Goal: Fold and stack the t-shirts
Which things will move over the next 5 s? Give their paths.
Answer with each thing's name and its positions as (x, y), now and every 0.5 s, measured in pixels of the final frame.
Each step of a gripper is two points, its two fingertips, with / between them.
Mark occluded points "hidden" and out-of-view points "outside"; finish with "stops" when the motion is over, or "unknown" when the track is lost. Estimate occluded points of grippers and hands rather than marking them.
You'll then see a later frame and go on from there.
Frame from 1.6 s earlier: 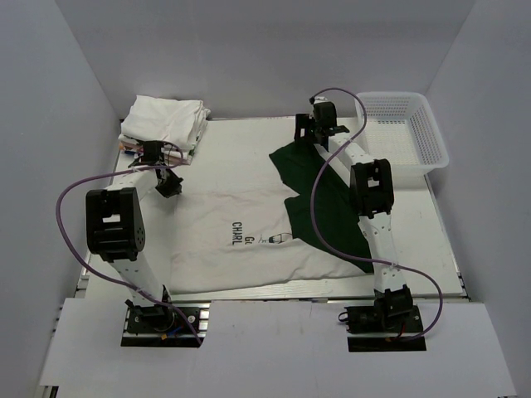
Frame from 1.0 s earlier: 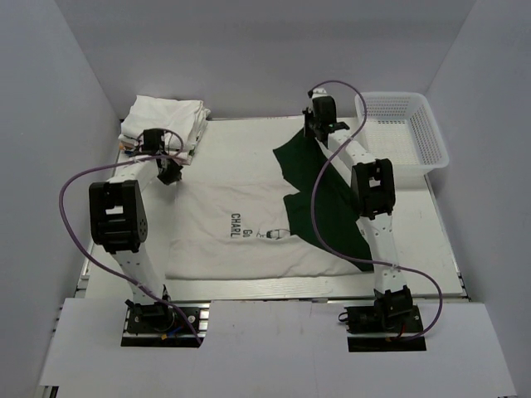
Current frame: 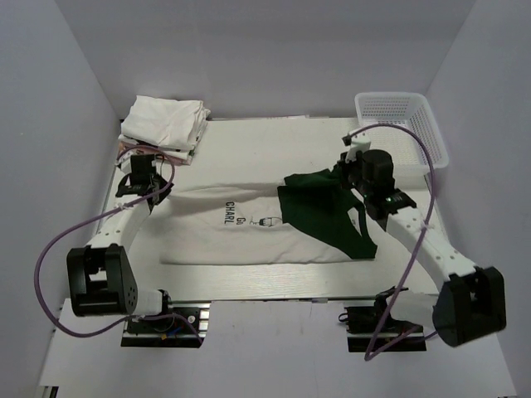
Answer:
robot's left gripper: (166, 190)/(166, 190) (160, 228)/(166, 219) (157, 223)/(169, 198) (179, 228)/(194, 207) stops
robot's right gripper: (339, 167)/(339, 167) (342, 220)/(350, 219) (325, 225)/(348, 226) (317, 222)/(336, 222) (313, 234)/(313, 234) (289, 264)/(302, 255) (290, 234)/(313, 226) (310, 225)/(334, 221) (291, 252)/(309, 245) (297, 247)/(311, 242) (299, 243)/(299, 243)

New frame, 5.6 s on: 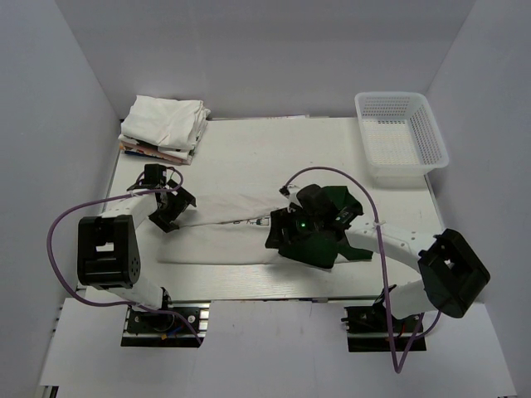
white and green t-shirt: (265, 228) (265, 230) (258, 223) (249, 214) (247, 210) (249, 206) (256, 204) (258, 204) (258, 204) (258, 201) (259, 187)
robot's left gripper: (177, 226)/(193, 206) (174, 230)/(190, 210) (174, 248)/(191, 227) (183, 235)/(207, 221) (187, 264)/(214, 258) (227, 275)/(254, 271) (258, 269)/(286, 267) (206, 270)/(233, 261) (209, 280)/(228, 273) (227, 279)/(227, 279) (230, 244)/(230, 244)
robot's right gripper: (266, 244)/(282, 238) (297, 226)/(320, 228) (301, 199)/(322, 206) (290, 171)/(311, 172) (289, 193)/(310, 196) (262, 157)/(282, 161) (267, 148)/(287, 150) (279, 212)/(300, 211) (275, 285)/(296, 283) (283, 286)/(284, 286) (280, 252)/(280, 252)

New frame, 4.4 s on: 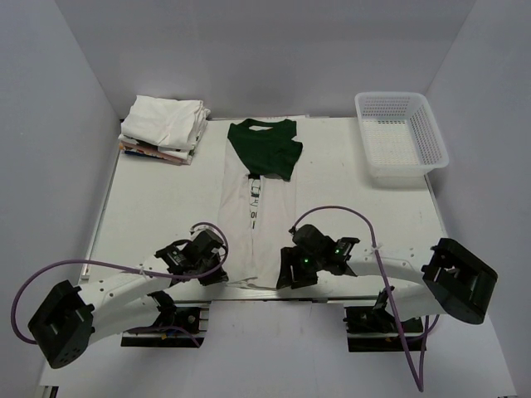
white and green t-shirt: (258, 204) (259, 190) (260, 177) (260, 172) (260, 171) (260, 171) (260, 171) (261, 171) (262, 171) (264, 180) (266, 191)
robot's left gripper: (226, 279)/(226, 279) (228, 261)/(228, 261) (228, 203)/(228, 203) (233, 178)/(233, 178) (211, 166)/(233, 155) (196, 222)/(219, 208) (196, 229)/(219, 215) (202, 224)/(224, 211) (225, 213)/(225, 213) (227, 224)/(227, 224) (226, 204)/(226, 204)
robot's right gripper: (277, 286)/(290, 286) (281, 269)/(281, 269) (286, 208)/(286, 208) (285, 183)/(285, 183) (272, 174)/(293, 175) (247, 203)/(264, 199) (247, 164)/(268, 162) (274, 166)/(296, 168) (278, 210)/(295, 213) (291, 223)/(291, 223) (298, 216)/(298, 216)

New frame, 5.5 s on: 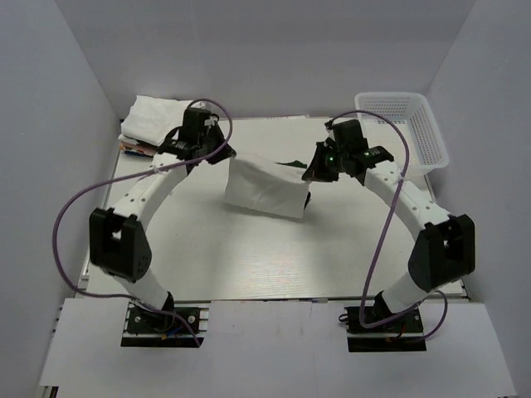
white and green t-shirt: (268, 186) (268, 175) (268, 174) (268, 175) (269, 173) (270, 172) (266, 171) (250, 164) (234, 157) (206, 129) (198, 105)
robot's left gripper: (233, 152)/(233, 152) (239, 142)/(240, 141) (226, 146)/(245, 135) (246, 145)/(264, 136) (240, 151)/(259, 142) (226, 153)/(248, 147) (235, 177)/(248, 174) (249, 176)/(249, 176) (213, 140)/(214, 141) (182, 97)/(183, 97) (174, 85)/(175, 86)
robot's right gripper: (304, 177)/(304, 177) (301, 157)/(304, 158) (301, 154)/(319, 161) (283, 153)/(299, 160) (286, 150)/(301, 157) (301, 187)/(319, 192) (315, 196)/(335, 200) (322, 205)/(345, 209) (330, 205)/(353, 209) (331, 203)/(354, 207) (331, 197)/(354, 201)

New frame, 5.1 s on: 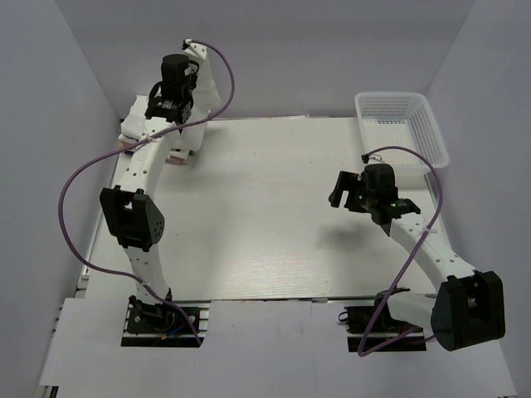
white and green t-shirt: (197, 101) (174, 111) (161, 117) (163, 120) (161, 120) (162, 120) (159, 120) (157, 119) stops
robot's left gripper: (172, 82)/(173, 83) (157, 83)/(158, 83) (128, 102)/(133, 102) (98, 117)/(120, 105) (105, 122)/(126, 106) (143, 120)/(166, 113) (153, 126)/(174, 125) (152, 103)/(174, 100) (146, 90)/(167, 81) (146, 94)/(169, 86) (156, 97)/(177, 93)
robot's right gripper: (331, 197)/(354, 201) (328, 199)/(352, 203) (319, 189)/(341, 194) (308, 191)/(330, 196) (306, 189)/(327, 193) (305, 195)/(326, 197) (303, 198)/(324, 201) (298, 197)/(318, 200) (295, 197)/(315, 200) stops

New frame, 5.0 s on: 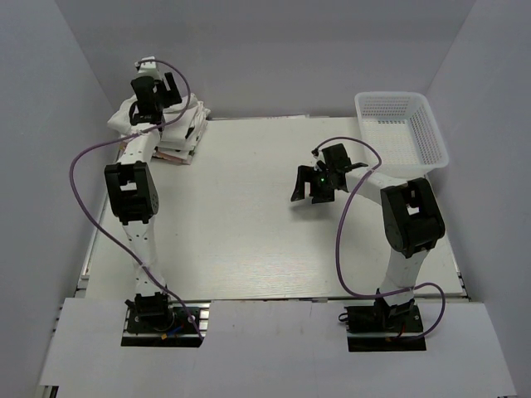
robot's left gripper: (154, 94)/(176, 90) (160, 105)/(181, 105) (161, 108)/(183, 106) (161, 99)/(182, 94) (157, 86)/(178, 79) (158, 95)/(180, 89) (169, 114)/(187, 112) (165, 110)/(183, 108) (166, 101)/(185, 96) (170, 99)/(190, 96) (151, 72)/(175, 68)
robot's right gripper: (292, 199)/(312, 201) (290, 197)/(309, 199) (290, 195)/(309, 197) (286, 189)/(305, 191) (287, 194)/(306, 196) (288, 199)/(307, 200) (288, 199)/(307, 200) (287, 198)/(305, 199) (285, 196)/(303, 197) stops

